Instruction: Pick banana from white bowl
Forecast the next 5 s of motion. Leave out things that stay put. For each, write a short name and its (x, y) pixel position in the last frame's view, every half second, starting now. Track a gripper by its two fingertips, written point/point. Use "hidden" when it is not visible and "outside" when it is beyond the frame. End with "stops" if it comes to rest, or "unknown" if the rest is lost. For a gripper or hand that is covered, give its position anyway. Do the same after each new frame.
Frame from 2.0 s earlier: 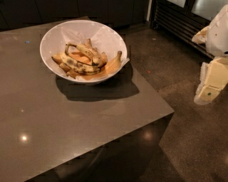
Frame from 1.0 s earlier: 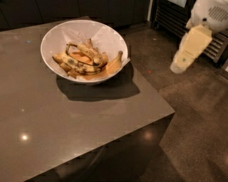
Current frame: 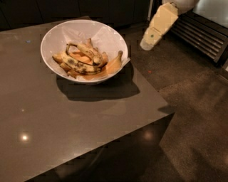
robot gripper: (145, 48)/(165, 4) (132, 49)/(150, 8) (119, 50)/(134, 12) (108, 46)/(123, 10) (99, 46)/(113, 12) (89, 45)/(103, 14) (81, 48)/(100, 18) (80, 50)/(98, 26) (81, 50)/(95, 33) (82, 51)/(94, 37) (83, 50)/(93, 39)

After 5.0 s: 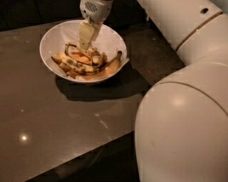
brown-speckled banana: (89, 53) (89, 53) (89, 53) (89, 53) (89, 53) (90, 53) (91, 54) (96, 55) (100, 56) (103, 56) (106, 56)
yellow banana with dark blotches: (77, 65) (77, 65) (77, 65) (77, 65) (77, 65) (77, 65) (77, 65) (78, 65) (78, 65) (80, 66) (82, 67)
robot gripper: (83, 50)/(93, 39) (84, 50)/(93, 42) (83, 52)/(93, 43) (83, 54)/(92, 45) (82, 55)/(91, 47) (83, 56)/(91, 48) (84, 56)/(90, 49) (89, 56)/(94, 49) (93, 56)/(98, 49) (95, 55)/(101, 48) (97, 53)/(103, 46)

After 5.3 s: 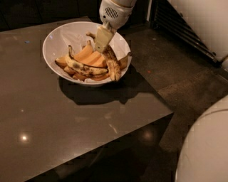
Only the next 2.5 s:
brown-speckled banana: (108, 56) (104, 56) (101, 56) (99, 64) (102, 70) (105, 89)
yellow banana with dark blotches: (83, 68) (77, 69) (71, 71) stops
robot gripper: (99, 52)/(104, 45) (94, 52)/(100, 45) (90, 51)/(96, 44) (89, 58)/(95, 51) (90, 65)/(97, 57) (94, 81)/(101, 73)

